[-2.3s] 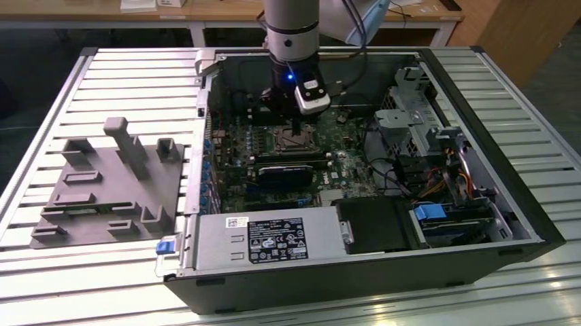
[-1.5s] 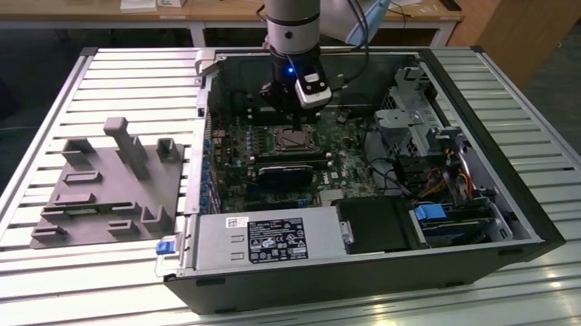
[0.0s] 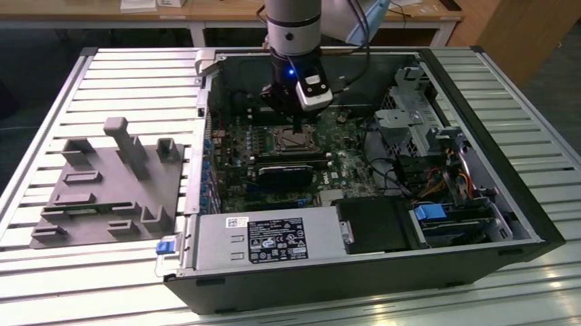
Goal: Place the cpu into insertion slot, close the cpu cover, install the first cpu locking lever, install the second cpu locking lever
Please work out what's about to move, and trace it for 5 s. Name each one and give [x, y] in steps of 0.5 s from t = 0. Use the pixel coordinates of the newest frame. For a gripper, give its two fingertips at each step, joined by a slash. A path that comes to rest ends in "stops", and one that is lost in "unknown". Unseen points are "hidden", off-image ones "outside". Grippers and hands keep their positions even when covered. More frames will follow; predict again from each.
gripper: [298, 135]/[298, 135] [299, 137]/[299, 137] [299, 140]/[299, 140] [300, 143]/[300, 143] [300, 145]/[300, 145] [299, 146]/[299, 146] [298, 147]/[298, 147] [296, 147]/[296, 147] [295, 148]/[294, 148] [290, 148]/[290, 148] [288, 149]/[288, 149]

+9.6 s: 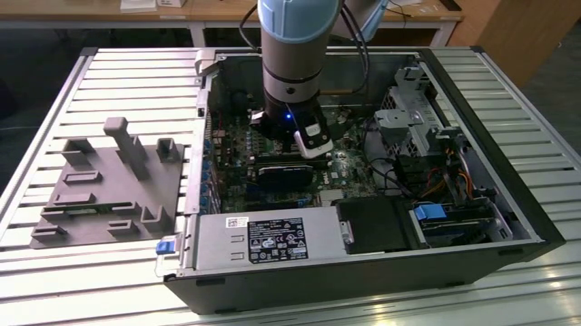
gripper: [288, 152]/[287, 152] [288, 152]/[287, 152] [287, 153]/[287, 153] [287, 153]/[287, 153] [285, 153]/[285, 153] [283, 153]/[283, 153] [281, 153]/[281, 153] [280, 152]/[279, 152] stops

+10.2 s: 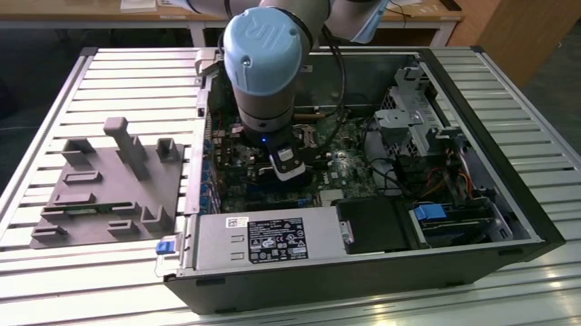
gripper: [270, 157]/[270, 157] [270, 154]/[270, 154] [270, 149]/[270, 149] [270, 146]/[270, 146] [274, 146]/[274, 146] [283, 145]/[282, 145] [291, 144]/[291, 144] stops

